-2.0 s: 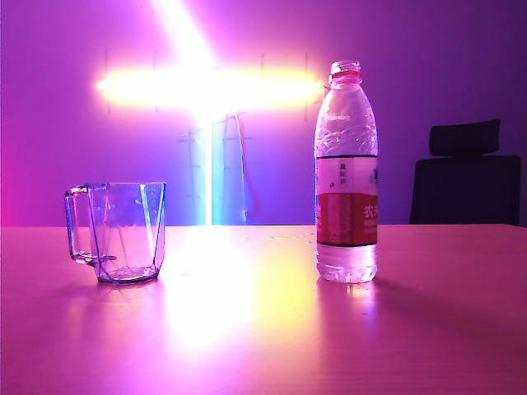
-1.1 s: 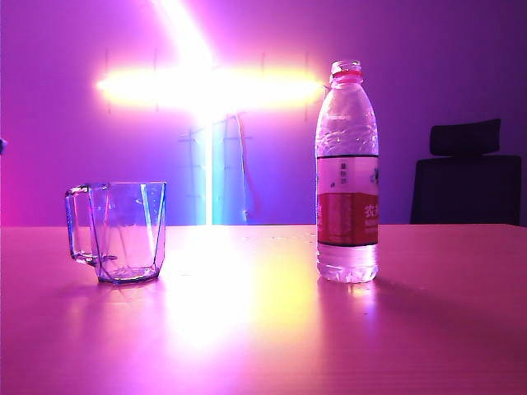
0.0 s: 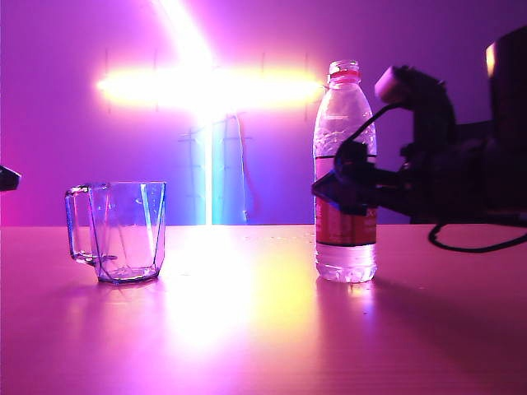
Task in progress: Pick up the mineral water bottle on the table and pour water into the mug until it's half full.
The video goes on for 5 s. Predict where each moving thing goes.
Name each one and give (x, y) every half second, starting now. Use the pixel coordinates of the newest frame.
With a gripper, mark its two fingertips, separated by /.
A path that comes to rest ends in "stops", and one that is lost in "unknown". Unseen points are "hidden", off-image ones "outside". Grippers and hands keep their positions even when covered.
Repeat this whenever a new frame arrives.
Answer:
clear plastic water bottle with red label: (345, 174) (342, 174) (338, 172) (324, 164) (260, 161) (227, 161) (232, 166) (237, 170) (239, 165) stops
robot's left gripper: (19, 186)/(19, 186) (19, 186)/(19, 186) (18, 186)/(18, 186) (3, 184)/(3, 184) outside stops
robot's right gripper: (314, 190)/(368, 198) (295, 197)/(346, 204) (306, 202)/(339, 205) (306, 202)/(331, 200) (236, 188)/(253, 173) (227, 195)/(235, 171) (245, 202)/(247, 176) (255, 193)/(254, 165) (257, 186)/(255, 158) stops

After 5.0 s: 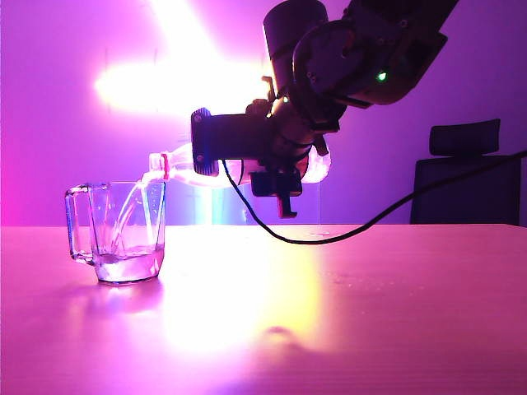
clear plastic water bottle with red label: (241, 165) (235, 159) (233, 156) (232, 153) (234, 144) (268, 138) (340, 165) (377, 173) (384, 173) (391, 173) (391, 173)
robot's right gripper: (260, 185)/(258, 155) (255, 180)/(252, 149) (255, 177)/(252, 146) (249, 179)/(249, 148) (245, 176)/(251, 146) (256, 163)/(282, 147) (319, 202)/(352, 205) (344, 202)/(378, 207) (345, 221)/(408, 228) (381, 211)/(448, 223) (411, 95)/(473, 124)

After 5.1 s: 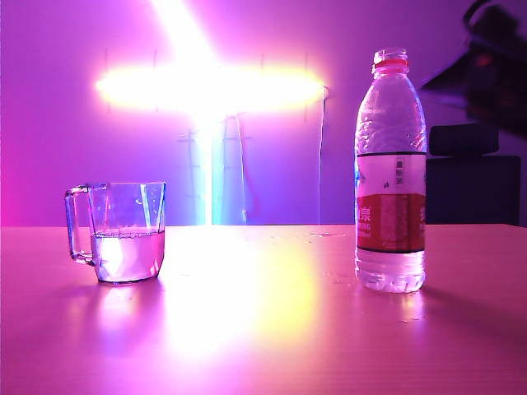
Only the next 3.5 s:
robot's right gripper: (424, 88)/(471, 111) (480, 77)/(481, 77) (487, 70)/(487, 70) outside outside outside outside outside

